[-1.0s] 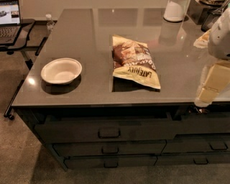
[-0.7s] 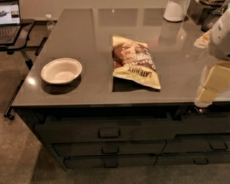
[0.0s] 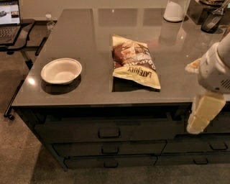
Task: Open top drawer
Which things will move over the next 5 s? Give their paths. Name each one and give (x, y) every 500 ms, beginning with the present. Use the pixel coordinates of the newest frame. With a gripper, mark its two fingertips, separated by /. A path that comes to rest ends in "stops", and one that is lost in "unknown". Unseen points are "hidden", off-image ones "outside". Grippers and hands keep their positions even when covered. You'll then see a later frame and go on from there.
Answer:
robot gripper: (187, 68)/(192, 131) (180, 85)/(187, 150) (177, 97)/(184, 163) (169, 119)/(176, 181) (167, 123)/(174, 183) (165, 123)/(170, 182) (157, 119)/(158, 175) (149, 118)/(150, 170) (147, 118)/(147, 169) (148, 119)/(146, 170) (149, 117)/(145, 166)

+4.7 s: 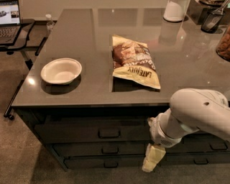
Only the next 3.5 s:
dark gray drawer: (109, 127) (109, 127) (109, 127) (109, 127) (109, 127) (108, 132) (108, 135) (108, 135)
robot gripper: (148, 120)/(146, 170) (149, 116)/(145, 164) (149, 115)/(144, 161) (148, 114)/(143, 159) (145, 115)/(141, 159) (146, 120)/(142, 167) (147, 125)/(144, 174) (147, 126)/(144, 175)

